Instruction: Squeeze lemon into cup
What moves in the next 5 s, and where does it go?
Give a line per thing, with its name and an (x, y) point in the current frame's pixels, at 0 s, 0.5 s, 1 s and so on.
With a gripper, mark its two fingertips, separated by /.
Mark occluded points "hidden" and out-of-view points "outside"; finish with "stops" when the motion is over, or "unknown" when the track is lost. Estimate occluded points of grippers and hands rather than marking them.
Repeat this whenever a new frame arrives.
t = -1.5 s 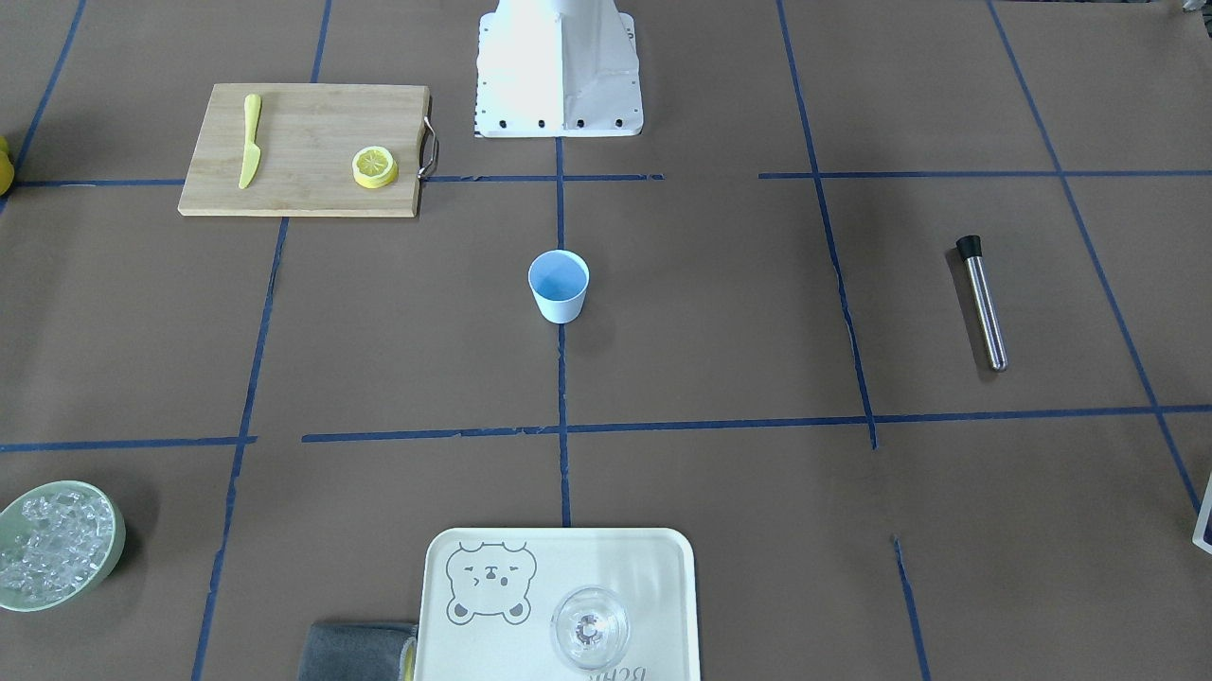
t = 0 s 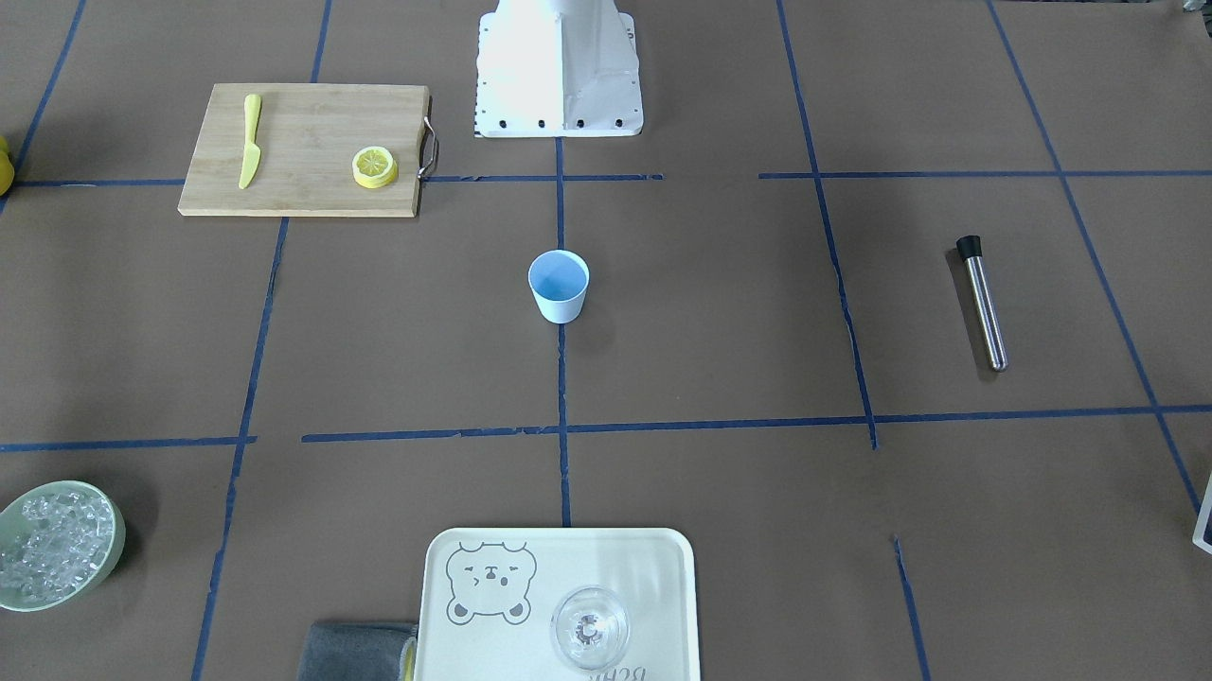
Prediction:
robot's left gripper: outside outside outside/(1150, 281) outside/(1134, 284) stops
robot's right gripper: outside (38, 223)/outside (168, 199)/(81, 200) (289, 156)/(215, 153) (365, 128)/(300, 125) (376, 139)/(315, 136) (384, 150)/(325, 147) (398, 154)/(339, 152) (397, 159)/(339, 157) (401, 162)/(343, 160) (400, 170)/(342, 167)

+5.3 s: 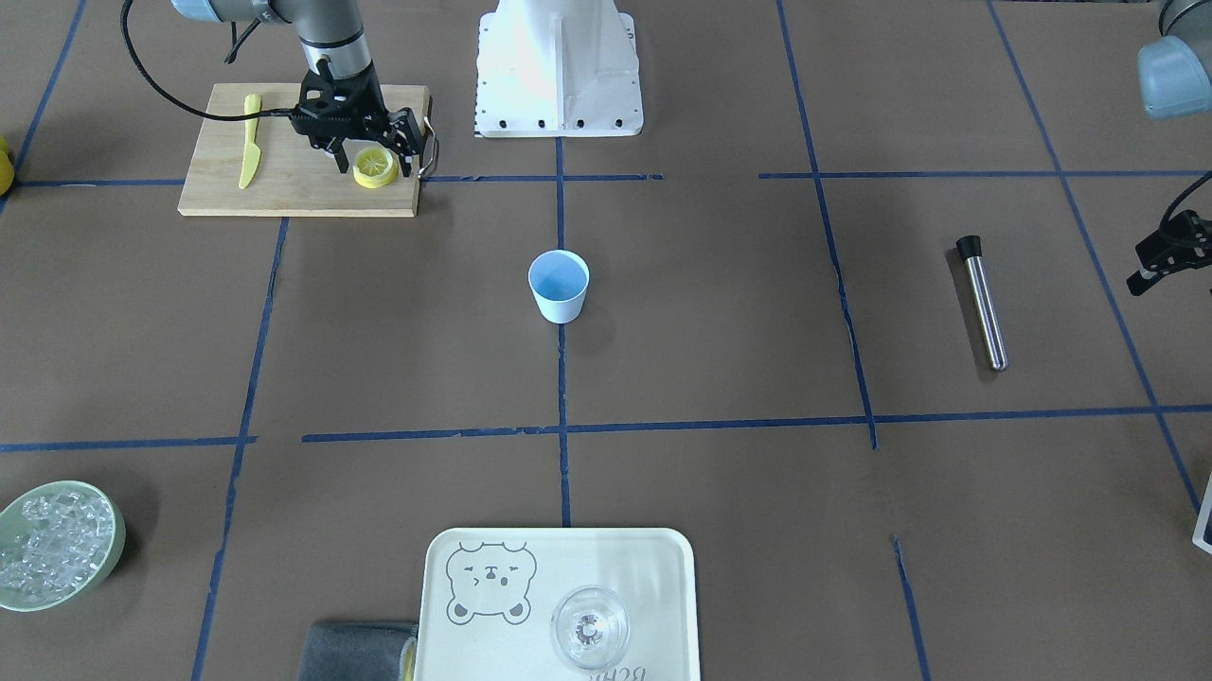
thick yellow lemon piece: (375, 168) (375, 168) (375, 168) (374, 168) (371, 168) (368, 168) (365, 167) (358, 155) (363, 133) (441, 177) (520, 220)
robot's right gripper: (404, 176)/(347, 173) (405, 178)/(348, 175) (402, 180)/(350, 177) (400, 182)/(354, 179) (396, 184)/(357, 181) (393, 185)/(357, 182) (385, 189)/(351, 186) (380, 179)/(346, 175) (386, 148)/(349, 142) (457, 167)/(418, 161) (542, 240)/(503, 233)

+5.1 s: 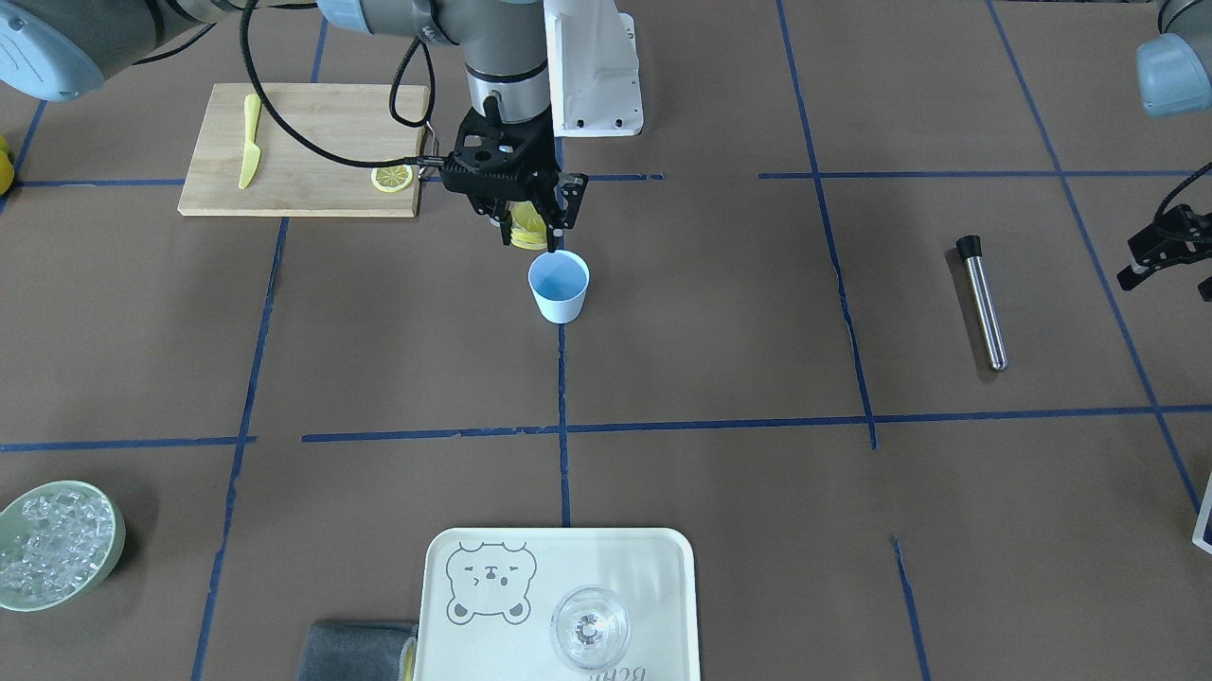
thick yellow lemon piece: (528, 225) (555, 260) (559, 273) (559, 283) stops
robot's left gripper: (1200, 296)/(1125, 285) (1200, 296)/(1124, 285) (1200, 296)/(1125, 285) (1201, 296)/(1125, 286) (1198, 299)/(1123, 289) (1116, 307)/(1046, 299) (1083, 314)/(1017, 312) (1081, 320)/(1017, 322) (1043, 318)/(982, 318) (1023, 318)/(963, 316) (1018, 319)/(964, 317)
robot's right gripper: (549, 247)/(509, 241) (581, 284)/(541, 276) (576, 285)/(536, 276) (577, 285)/(531, 274) (589, 280)/(522, 265) (527, 294)/(452, 283) (341, 317)/(255, 315) (119, 320)/(26, 328) (28, 320)/outside (17, 320)/outside (18, 319)/outside

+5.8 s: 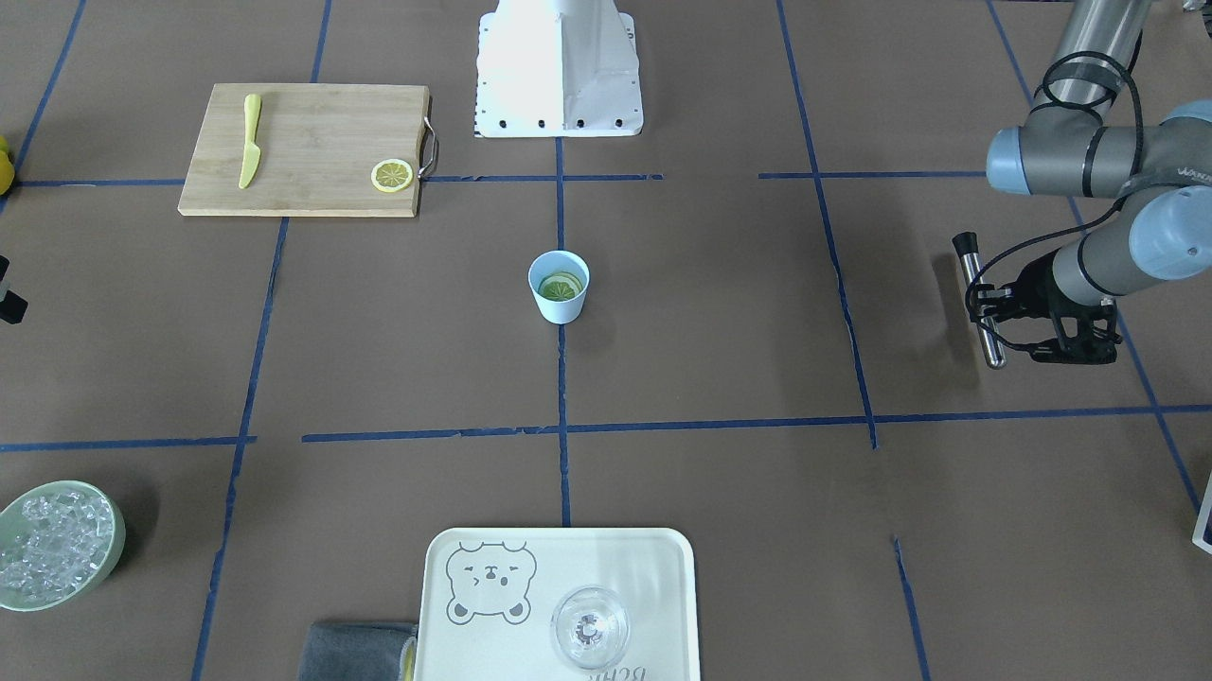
steel muddler with black tip: (979, 299) (996, 289) (1013, 279) (1031, 269) (906, 247) (769, 223) (705, 209) (646, 195) (598, 196) (572, 216) (561, 235)
robot's left gripper: (991, 317)/(973, 316) (1019, 320)/(998, 317) (1062, 320)/(1035, 316) (1055, 287)/(1024, 278) (941, 269)/(912, 259) (782, 230)/(755, 218) (730, 201)/(704, 192) (654, 194)/(628, 187) (604, 192)/(578, 185) (583, 216)/(559, 210) (568, 236)/(544, 230)
robot's right gripper: (19, 317)/outside (15, 317)/outside (8, 319)/outside outside outside outside outside stops

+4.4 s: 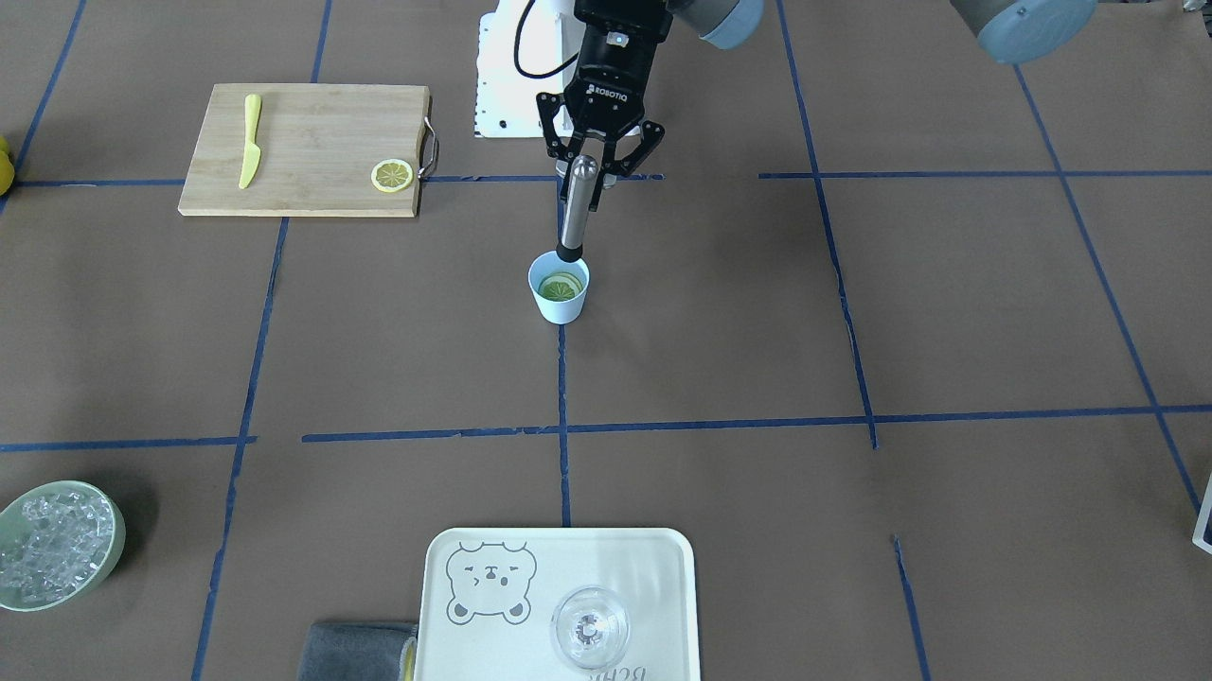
steel muddler with black tip: (576, 210) (564, 229) (558, 248) (560, 265) (554, 254) (546, 239) (616, 258) (690, 279) (765, 291) (843, 290) (920, 290)
robot's left gripper: (588, 209)/(563, 203) (571, 233)/(548, 226) (565, 245)/(543, 240) (568, 262)/(546, 257) (567, 264)/(545, 258) (555, 241)/(532, 234) (572, 238)/(546, 228) (677, 302)/(652, 291) (797, 310)/(771, 301) (900, 308)/(874, 303) (942, 300)/(919, 297)

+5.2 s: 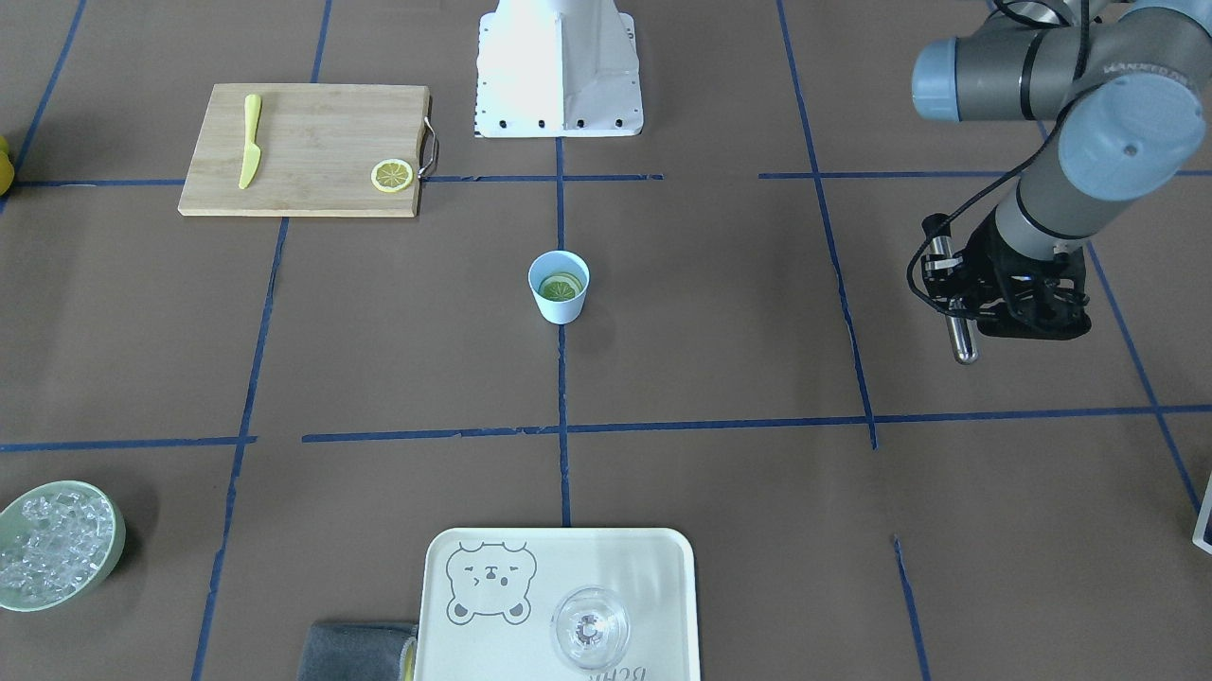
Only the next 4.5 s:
steel muddler with black tip: (951, 289) (958, 302) (966, 315) (966, 323) (958, 327) (950, 330) stops
robot's left gripper: (961, 306)/(938, 304) (984, 321)/(963, 323) (986, 335)/(966, 337) (979, 337)/(958, 339) (989, 335)/(944, 338) (1016, 337)/(945, 340) (1191, 358)/(1102, 351) outside outside outside

